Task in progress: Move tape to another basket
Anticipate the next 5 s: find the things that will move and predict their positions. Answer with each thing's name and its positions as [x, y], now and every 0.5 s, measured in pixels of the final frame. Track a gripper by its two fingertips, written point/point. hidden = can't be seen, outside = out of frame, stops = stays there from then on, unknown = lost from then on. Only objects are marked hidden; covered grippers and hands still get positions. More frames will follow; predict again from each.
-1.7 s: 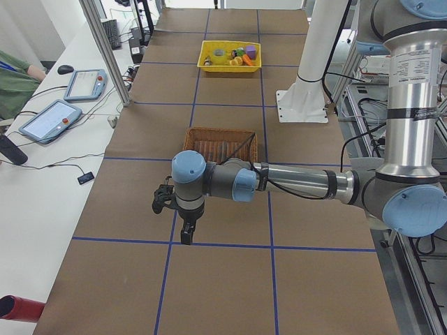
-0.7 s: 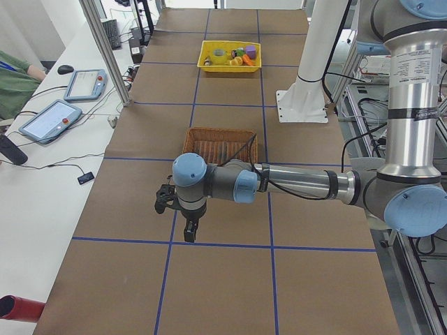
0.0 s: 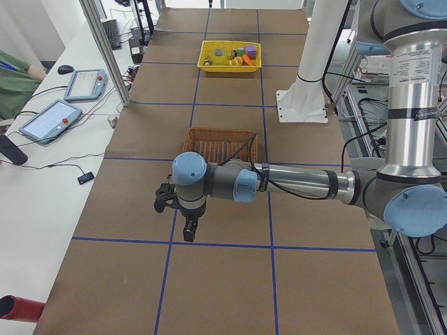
yellow tape roll: [219, 57] [219, 57] [219, 57] [219, 57] [219, 57] [219, 57] [219, 57] [219, 56] [217, 53] [216, 50] [212, 45]
robot's left gripper: [192, 236]/[198, 213] [187, 223]/[195, 200] [186, 219]/[195, 196] [186, 217]/[195, 195] [184, 216]/[194, 194] [184, 215]/[193, 193] [184, 214]/[193, 192] stops
robot's right gripper: [210, 9]/[209, 2] [202, 15]/[199, 9] [205, 28]/[200, 23] [209, 39]/[203, 35] [213, 47]/[206, 43] [216, 52]/[210, 48] [217, 53]/[212, 49] [219, 53]/[213, 49] [217, 53]/[215, 51] [214, 49]/[213, 48] [208, 40]/[207, 39]

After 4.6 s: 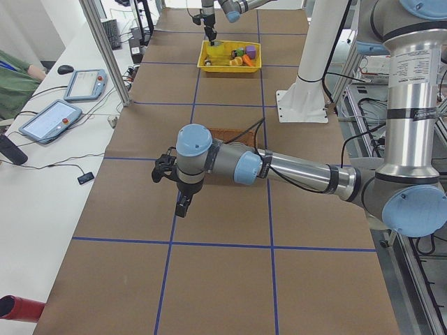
yellow tape roll: [216, 49] [210, 44] [205, 39] [204, 35] [209, 31] [215, 27] [228, 30] [235, 33] [236, 35] [237, 37] [238, 39]
robot's left gripper: [183, 213]/[192, 191] [182, 208]/[192, 186] [181, 191]/[187, 169] [180, 152]/[183, 130] [186, 126]/[191, 105] [194, 103]/[197, 81] [212, 75]/[211, 55] [223, 59]/[220, 39] [236, 50]/[232, 32] [239, 46]/[235, 28] [239, 45]/[235, 28]
robot's right gripper: [212, 46]/[211, 45] [206, 39]/[205, 38] [201, 37]/[200, 36] [201, 34]/[201, 34] [205, 30]/[205, 31] [212, 30]/[212, 33] [225, 37]/[225, 40] [234, 41]/[233, 45] [234, 44]/[233, 48] stops

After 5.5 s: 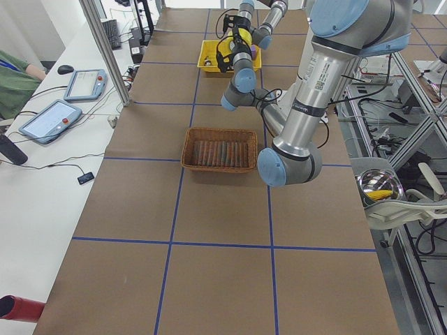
yellow tape roll: [240, 40] [241, 42] [241, 44] [240, 46] [228, 62] [207, 91] [203, 111] [203, 129] [203, 145] [206, 146] [210, 147]
robot's left gripper: [240, 43]/[236, 29] [240, 42]/[237, 30] [239, 39]/[238, 35] [239, 41]/[238, 37] [225, 52]/[224, 47] [207, 81]/[207, 76] [202, 114]/[203, 109] [201, 130]/[202, 126] [206, 137]/[208, 133] [209, 140]/[211, 134] [208, 143]/[214, 128]
robot's right gripper: [237, 49]/[236, 52] [238, 50]/[237, 53] [239, 48]/[238, 56] [239, 41]/[237, 56] [219, 33]/[216, 45] [194, 30]/[190, 31] [189, 31]/[185, 25] [193, 27]/[189, 21] [196, 26]/[192, 20] [197, 26]/[193, 21] [197, 22]/[193, 17]

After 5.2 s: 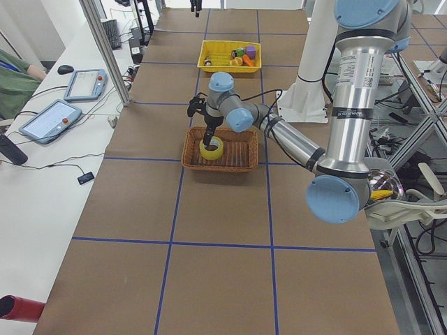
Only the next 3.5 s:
robot's left gripper: [206, 145]/[213, 131] [199, 173]/[207, 157] [190, 225]/[199, 202] [189, 249]/[198, 223] [191, 252]/[198, 225] stops
robot's right gripper: [197, 18]/[193, 13] [203, 9]/[198, 4] [213, 6]/[211, 1] [215, 7]/[213, 1] [218, 7]/[216, 2] stops

